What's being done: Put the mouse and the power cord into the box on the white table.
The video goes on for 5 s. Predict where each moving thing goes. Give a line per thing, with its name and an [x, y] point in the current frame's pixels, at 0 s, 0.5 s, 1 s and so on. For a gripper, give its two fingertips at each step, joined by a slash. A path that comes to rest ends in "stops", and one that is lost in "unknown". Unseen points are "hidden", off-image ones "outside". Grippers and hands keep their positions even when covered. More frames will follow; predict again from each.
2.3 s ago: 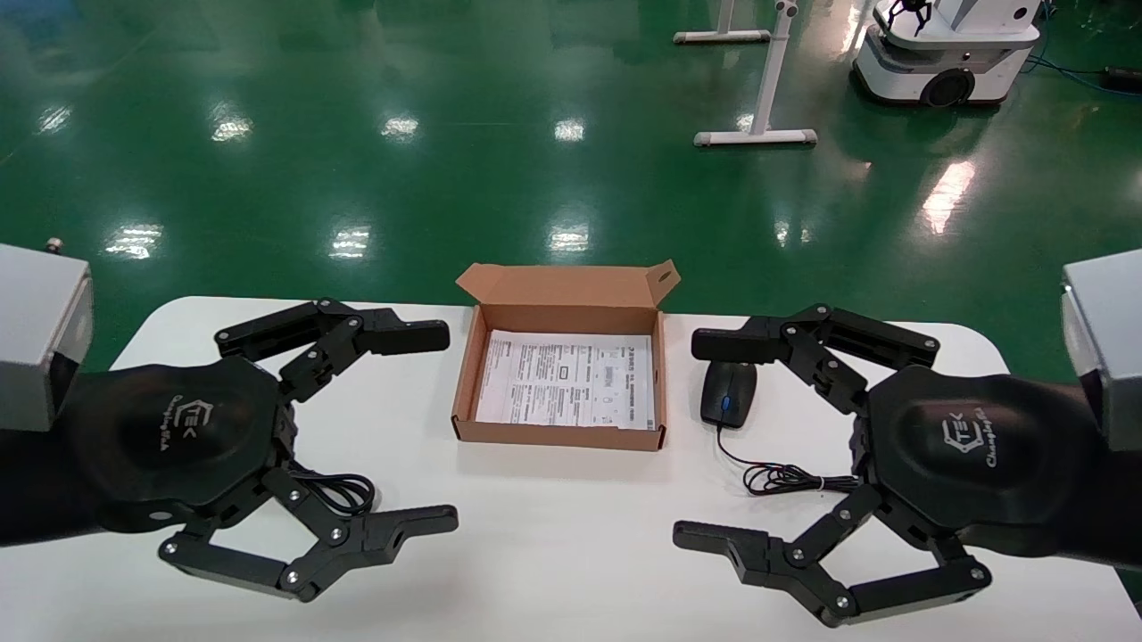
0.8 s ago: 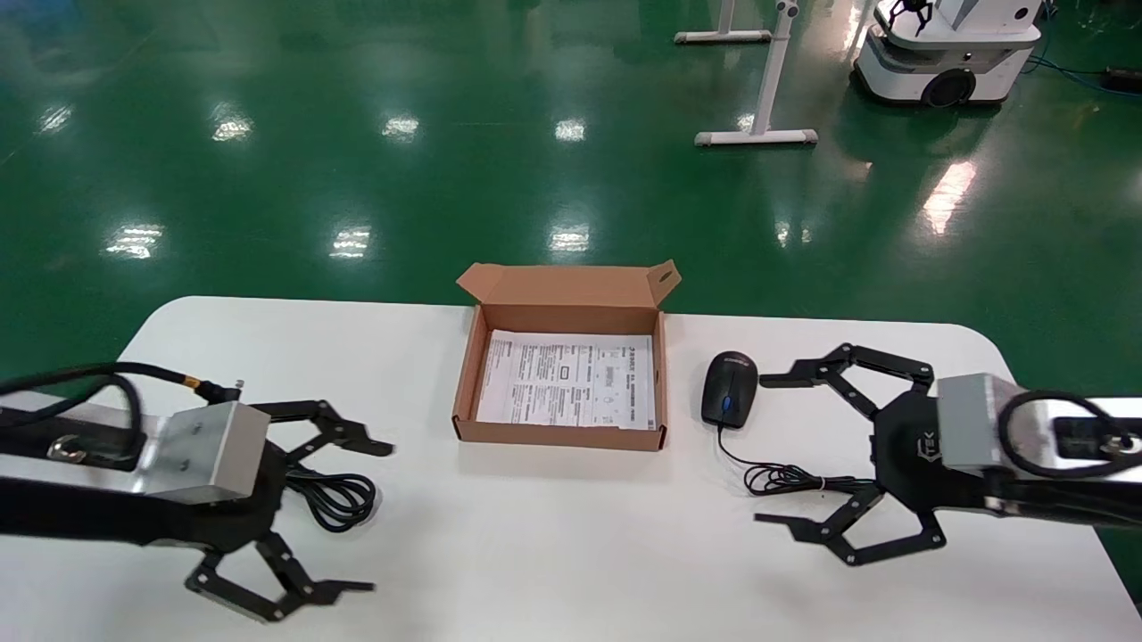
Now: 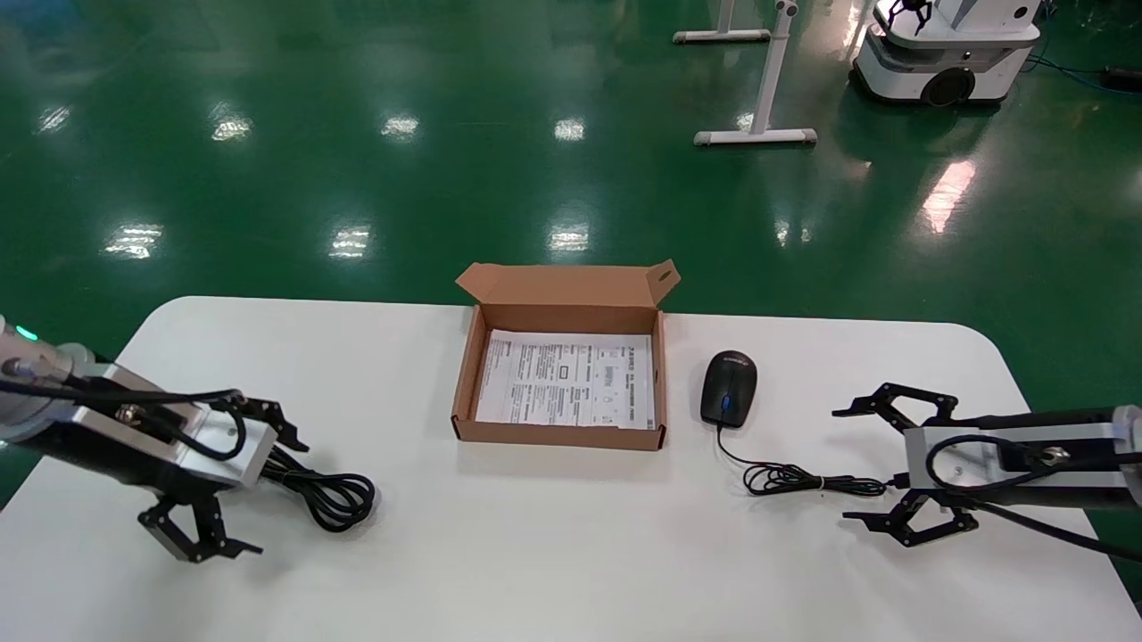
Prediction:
black wired mouse: [728, 389] [728, 389] [728, 389] [728, 389] [728, 389] [731, 381] [737, 360] [660, 360] [584, 360] [521, 369] [542, 371]
coiled black power cord: [311, 487] [311, 487] [311, 487] [310, 491] [308, 503] [303, 498] [293, 462] [316, 308] [340, 154] [341, 114] [336, 148]
robot's left gripper: [252, 544]/[295, 465] [246, 533]/[288, 459] [259, 543]/[298, 471] [264, 545]/[300, 478] [276, 532]/[299, 488] [287, 516]/[296, 500] [296, 426]/[299, 418] [331, 150]/[329, 141] [364, 90]/[361, 80] [344, 123]/[342, 113] [346, 160]/[344, 151]
robot's right gripper: [854, 502]/[844, 423] [837, 499]/[825, 423] [834, 503]/[824, 430] [832, 501]/[824, 434] [826, 490]/[820, 446] [821, 469]/[819, 454] [821, 355]/[821, 349] [723, 181]/[725, 175] [612, 224]/[612, 218] [578, 321]/[578, 315] [579, 358]/[578, 352]

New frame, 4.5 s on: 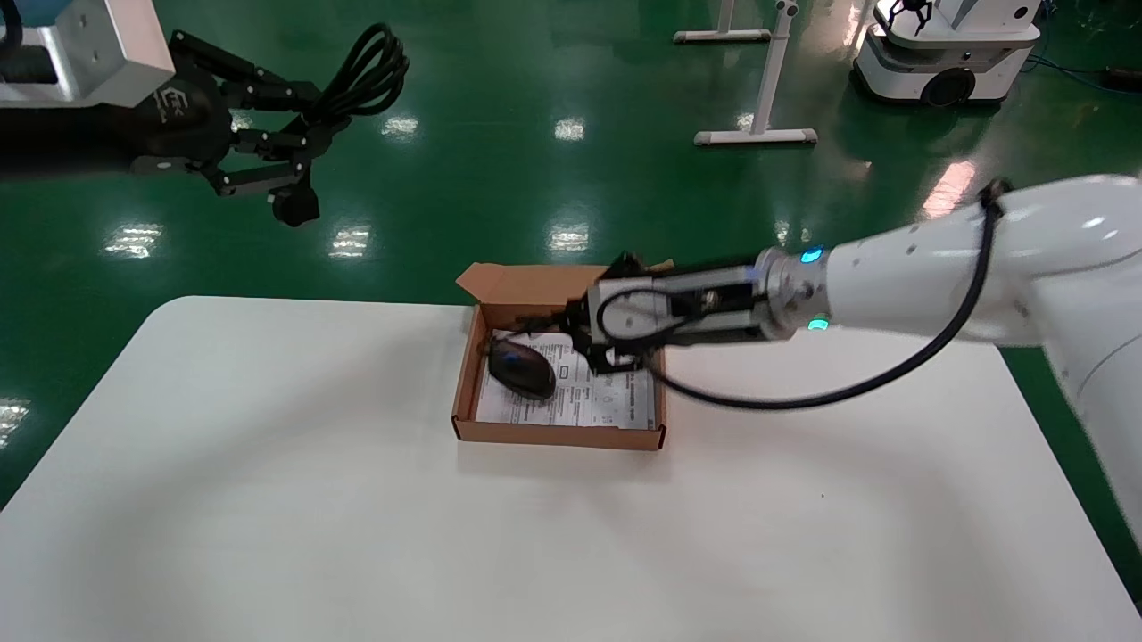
black wired mouse: [521, 369] [542, 371] [544, 370] [546, 369] [545, 369] [539, 370] stops
coiled black power cord: [341, 114] [336, 148] [438, 188] [530, 241] [572, 328] [560, 337] [548, 344] stops
robot's left gripper: [344, 123]/[342, 113] [346, 160]/[344, 151] [401, 188]/[400, 181] [540, 250]/[538, 243] [554, 328]/[554, 321] [544, 341]/[545, 332] [564, 349]/[560, 319] [555, 351]/[538, 288] [510, 373]/[488, 281] [443, 471]/[437, 337] [422, 523]/[425, 369]
robot's right gripper: [578, 321]/[578, 315] [579, 358]/[578, 352] [649, 314]/[649, 297] [887, 261]/[901, 215] [927, 265]/[953, 197] [907, 260]/[939, 187] [857, 244]/[897, 172] [801, 251]/[843, 176] [752, 303]/[788, 215] [716, 451]/[732, 323] [712, 536]/[716, 380]

